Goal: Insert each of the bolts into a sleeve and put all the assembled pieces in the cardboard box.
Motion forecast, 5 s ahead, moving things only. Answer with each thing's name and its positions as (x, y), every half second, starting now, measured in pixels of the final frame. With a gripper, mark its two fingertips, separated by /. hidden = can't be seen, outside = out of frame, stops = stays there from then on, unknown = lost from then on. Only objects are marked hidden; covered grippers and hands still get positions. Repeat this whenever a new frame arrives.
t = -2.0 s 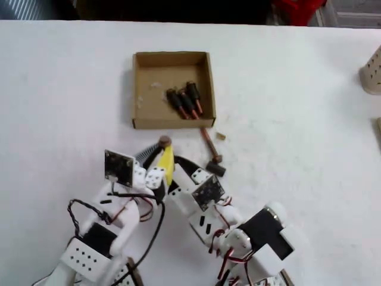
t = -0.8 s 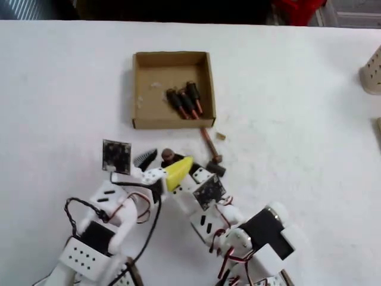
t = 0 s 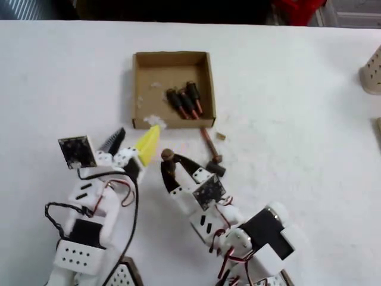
rusty bolt: (170, 164) (170, 164) (170, 164) (176, 160) (185, 151) (201, 143) (203, 121) (203, 102) (203, 85) (200, 86) hidden
black sleeve: (170, 163) (170, 163) (170, 163) (176, 160) (184, 150) (201, 143) (203, 120) (203, 101) (202, 83) (198, 81) hidden
left gripper: (123, 127)/(158, 126) (101, 136)/(105, 136) (89, 159)/(95, 159) (95, 177)/(101, 177) (96, 178)/(102, 178) (96, 178)/(102, 178) (97, 181)/(103, 181) stops
right gripper: (162, 163)/(174, 155) (162, 163)/(174, 155) (162, 163)/(174, 155) (168, 158)/(181, 151) (177, 148)/(189, 142) (193, 142)/(207, 137) (195, 121)/(209, 116) (197, 103)/(210, 99) (199, 86)/(211, 82) (196, 85)/(208, 81) (193, 93)/(207, 88)

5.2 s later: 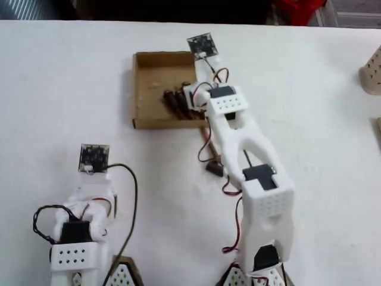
rusty bolt: (211, 145) (211, 145) (211, 145) (211, 145) (211, 145) (212, 145) (213, 145) hidden hidden (158, 190) (158, 189)
right gripper: (192, 95)/(208, 90) (196, 99)/(213, 95) (207, 130)/(223, 125) (206, 143)/(222, 136) (204, 146)/(220, 139) (205, 143)/(217, 137) (197, 150)/(201, 146) (177, 169)/(174, 161) (185, 177)/(182, 164) (193, 185)/(190, 167) (203, 180)/(210, 166)

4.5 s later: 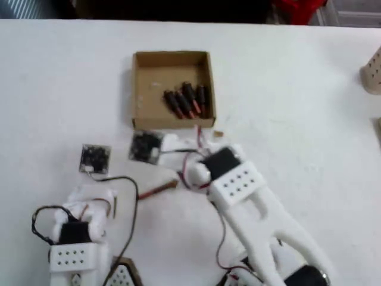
right gripper: (193, 185)/(190, 167) (203, 180)/(210, 166) (211, 177)/(225, 167) (212, 180)/(226, 173) (212, 181)/(226, 175) (214, 181)/(226, 172) (216, 180)/(226, 168) (214, 176)/(223, 165) (208, 172)/(217, 162) (198, 169)/(209, 159) (191, 158)/(203, 150)

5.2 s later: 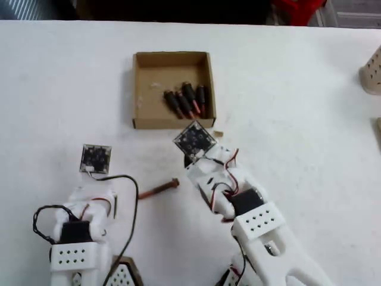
black sleeve: hidden (214, 134) (240, 123) (253, 124) (257, 116) (215, 119) (182, 127) (176, 132) (211, 121) (232, 116) (234, 118)
left gripper: (98, 182)/(104, 182) (98, 182)/(104, 182) (98, 181)/(104, 181) (100, 177)/(106, 177) (112, 169)/(118, 170) (121, 168)/(127, 170) (127, 169)/(133, 170) (127, 169)/(135, 171) (138, 171)/(149, 178) (148, 176)/(161, 186) (152, 177)/(165, 189)
right gripper: (189, 153)/(201, 145) (206, 134)/(220, 130) (232, 120)/(247, 121) (245, 120)/(260, 122) (249, 111)/(264, 114) (207, 118)/(223, 115) (173, 128)/(190, 120) (168, 132)/(183, 124) (202, 119)/(218, 114) (224, 114)/(239, 111) (226, 115)/(241, 113)

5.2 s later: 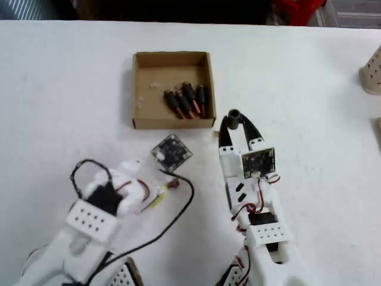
rusty bolt: (158, 189) hidden hidden hidden (128, 161) (128, 134) (128, 108) (150, 97) (183, 110) (187, 104) (193, 110)
black sleeve: (233, 119) (237, 121) (238, 121) (237, 123) (232, 125) (215, 130) (198, 135) (190, 137) (190, 137) (190, 137) hidden
left gripper: (154, 177)/(166, 188) (157, 175)/(170, 189) (160, 173)/(172, 186) (154, 176)/(160, 180) (126, 155)/(135, 158) (125, 128)/(134, 130) (123, 100)/(133, 102) (145, 89)/(156, 92) (177, 101)/(188, 105) (181, 95)/(193, 99) (187, 100)/(199, 105)
right gripper: (226, 116)/(241, 114) (229, 118)/(244, 116) (230, 118)/(245, 117) (229, 121)/(244, 119) (225, 123)/(239, 121) (208, 128)/(222, 125) (191, 133)/(205, 129) (183, 136)/(197, 132) stops

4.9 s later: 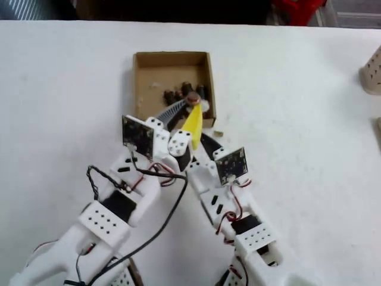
rusty bolt: (193, 110) (194, 111) (193, 119) (195, 127) (196, 135) (197, 137) (198, 136) (200, 135) (201, 119) hidden hidden
black sleeve: hidden hidden hidden hidden (195, 138) (196, 138) (197, 136) (199, 135) (201, 119) hidden hidden
left gripper: (187, 100)/(199, 104) (188, 101)/(200, 105) (188, 110)/(198, 114) (188, 115)/(206, 122) (187, 119)/(213, 131) (183, 123)/(213, 137) (147, 115)/(172, 124) (103, 130)/(112, 132) (92, 159)/(98, 159) (90, 174)/(97, 174) (88, 179)/(95, 179)
right gripper: (183, 136)/(198, 132) (183, 136)/(198, 132) (184, 136)/(198, 132) (185, 136)/(200, 132) (187, 136)/(201, 132) (187, 134)/(203, 131) (188, 134)/(204, 130) (191, 133)/(206, 130) (192, 118)/(208, 115) (192, 104)/(207, 100) (191, 91)/(205, 88)

